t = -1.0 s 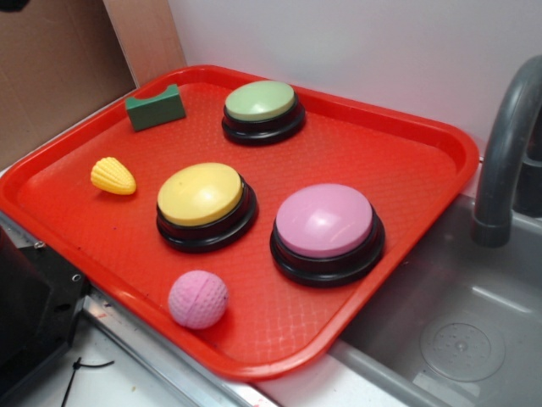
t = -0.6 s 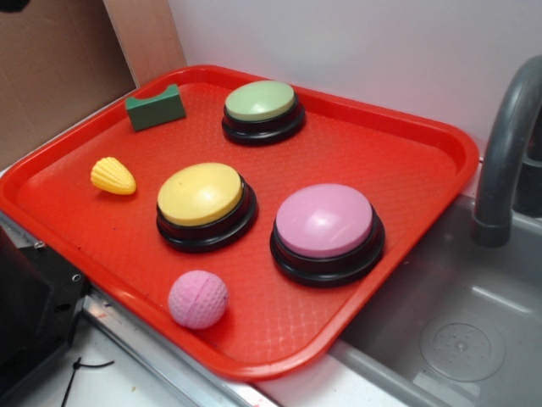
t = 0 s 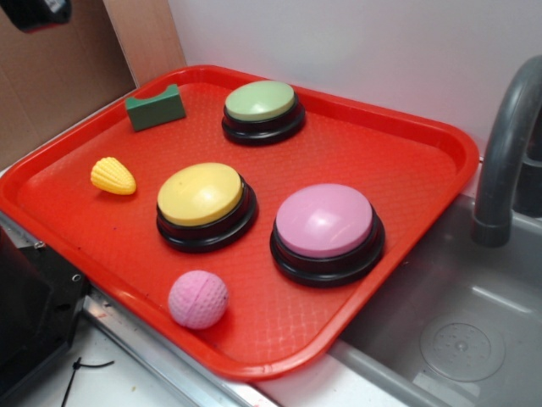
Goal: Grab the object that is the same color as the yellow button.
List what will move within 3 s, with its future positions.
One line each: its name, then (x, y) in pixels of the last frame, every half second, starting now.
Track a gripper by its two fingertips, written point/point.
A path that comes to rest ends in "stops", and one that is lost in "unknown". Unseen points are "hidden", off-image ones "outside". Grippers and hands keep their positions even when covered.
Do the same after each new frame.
yellow toy corn: (113, 176) (113, 176) (113, 176) (113, 176) (113, 176) (112, 169) (101, 136)
robot's right gripper: outside/(60, 20) (37, 85)/(107, 60) (77, 145)/(137, 114) (91, 179)/(148, 149) (97, 193)/(152, 162) (109, 194)/(150, 171) (96, 165)/(141, 146)

